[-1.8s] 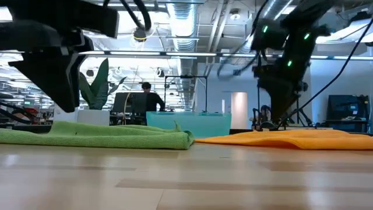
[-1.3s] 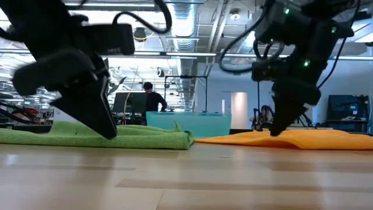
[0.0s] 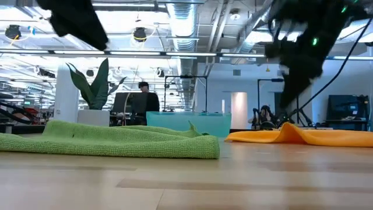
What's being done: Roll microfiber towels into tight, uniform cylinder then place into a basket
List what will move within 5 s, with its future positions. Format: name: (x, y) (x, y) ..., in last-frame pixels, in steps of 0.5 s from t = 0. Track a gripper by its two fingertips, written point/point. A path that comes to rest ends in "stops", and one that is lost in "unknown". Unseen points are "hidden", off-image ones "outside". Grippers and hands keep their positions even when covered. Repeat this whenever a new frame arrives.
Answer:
green microfiber towel: (108, 141) (108, 141) (108, 141) (108, 141) (108, 141) (108, 141) (130, 143) (149, 146) (155, 147) stops
robot's left gripper: (106, 48)/(106, 42) (75, 94)/(76, 91) (72, 104)/(76, 100) (67, 107)/(70, 103) (66, 107)/(69, 103) (60, 109)/(63, 108) (55, 110)/(59, 110) (86, 105)/(93, 103) (129, 104)/(134, 100) (127, 110)/(131, 105) (128, 126)/(133, 124)
robot's right gripper: (278, 107)/(280, 106) (240, 63)/(240, 68) (206, 88)/(212, 94) (187, 107)/(196, 110) (181, 128)/(191, 130) (194, 136)/(197, 136) (209, 141)/(209, 141) (239, 131)/(239, 131) (245, 131)/(245, 131) stops

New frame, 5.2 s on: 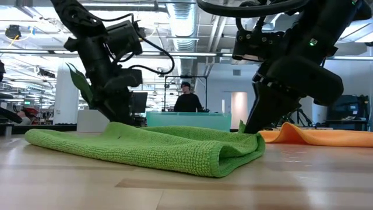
green microfiber towel: (155, 147) (155, 147) (155, 147) (156, 147) (157, 148) (157, 149) (160, 145) (157, 129) (157, 107) (163, 97) (166, 107)
robot's left gripper: (125, 128)/(130, 127) (128, 138)/(131, 137) (134, 117)/(134, 117) (127, 116)/(127, 116) (117, 129)/(118, 128) (114, 139)/(114, 139) (114, 119)/(114, 118) (96, 80)/(96, 79) (92, 35)/(92, 34) (96, 56)/(96, 56) (87, 81)/(87, 78)
robot's right gripper: (247, 133)/(247, 132) (247, 133)/(247, 133) (248, 133)/(248, 133) (249, 133)/(249, 133) (250, 134)/(250, 134) (251, 134)/(251, 134) (251, 129)/(251, 129) (251, 79)/(251, 79) (255, 49)/(255, 49) (250, 56)/(250, 56) (246, 53)/(246, 53)

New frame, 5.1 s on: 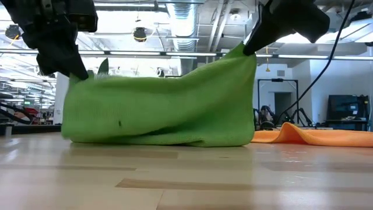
green microfiber towel: (167, 108) (184, 119) (185, 121) (185, 121) (185, 122) (184, 122) (183, 121) (183, 122) (178, 107) (166, 76) (167, 70)
robot's left gripper: (86, 81)/(86, 77) (92, 87)/(89, 80) (124, 120)/(120, 116) (124, 99)/(121, 97) (109, 122)/(105, 121) (104, 140)/(100, 140) (109, 144)/(104, 145) (113, 130)/(111, 130) (112, 78)/(112, 78) outside outside
robot's right gripper: (246, 53)/(246, 53) (246, 54)/(246, 54) (246, 56)/(246, 56) (246, 56)/(246, 56) (247, 57)/(247, 57) (247, 58)/(247, 58) (247, 58)/(247, 58) (248, 58)/(248, 58) (252, 46)/(252, 46) outside outside

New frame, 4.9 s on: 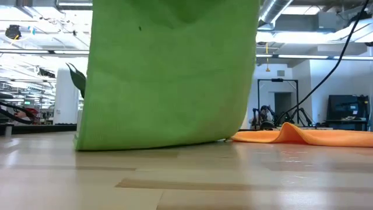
green microfiber towel: (167, 70) (163, 69) (159, 68) (151, 68) (139, 78) (134, 95) (130, 113) (127, 130) (133, 133) (138, 132) (139, 133)
robot's left gripper: outside outside outside outside (52, 20)/(52, 20) (37, 20)/(37, 20) (32, 89)/(32, 89) (49, 121)/(49, 121) (61, 120)/(61, 120) (73, 114)/(73, 114) (86, 115)/(86, 115)
robot's right gripper: outside outside (220, 1)/(220, 1) outside (232, 13)/(232, 13) (257, 37)/(257, 37) (264, 77)/(264, 77) (251, 132)/(251, 132) (238, 113)/(238, 113) (221, 119)/(221, 119) (218, 124)/(218, 124)

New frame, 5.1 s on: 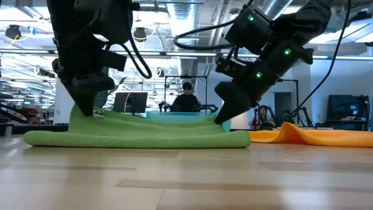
green microfiber towel: (139, 134) (140, 135) (141, 138) (141, 139) (141, 139) (141, 139) (136, 138) (128, 136) (130, 136) (136, 139) (142, 143)
robot's left gripper: (86, 115)/(86, 115) (88, 112)/(90, 114) (89, 115)/(91, 119) (131, 111)/(136, 112) (146, 115)/(153, 112) (127, 130)/(133, 128) (114, 139)/(120, 140) (132, 118)/(139, 120) (177, 128)/(182, 129) (174, 155)/(173, 157) (119, 112)/(113, 113)
robot's right gripper: (216, 122)/(216, 122) (216, 122)/(216, 122) (215, 122)/(220, 120) (229, 69)/(235, 72) (243, 55)/(247, 59) (242, 55)/(246, 59) (242, 55)/(246, 60) (243, 54)/(246, 58) stops

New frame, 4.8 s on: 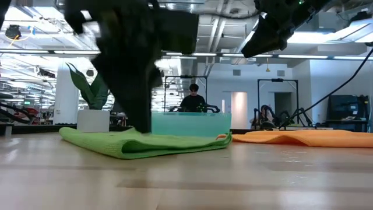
green microfiber towel: (142, 143) (142, 143) (142, 143) (177, 149) (144, 150) (124, 150) (127, 149) (141, 144) (149, 141) (153, 141) (153, 141)
robot's left gripper: (144, 132)/(141, 131) (142, 88)/(143, 93) (140, 137)/(144, 142) (178, 144)/(180, 148) (150, 137)/(148, 143) (128, 120)/(124, 125) (116, 139)/(111, 145) (129, 137)/(128, 143) (128, 113)/(128, 120) (99, 86)/(93, 92) (97, 105)/(92, 114)
robot's right gripper: (242, 53)/(245, 57) (240, 50)/(243, 54) (240, 50)/(243, 54) (240, 50)/(243, 55) (242, 48)/(244, 53) (241, 49)/(244, 53) (241, 49)/(244, 53) (241, 49)/(244, 53) (239, 43)/(241, 47) (261, 38)/(255, 43) (250, 92)/(241, 87)

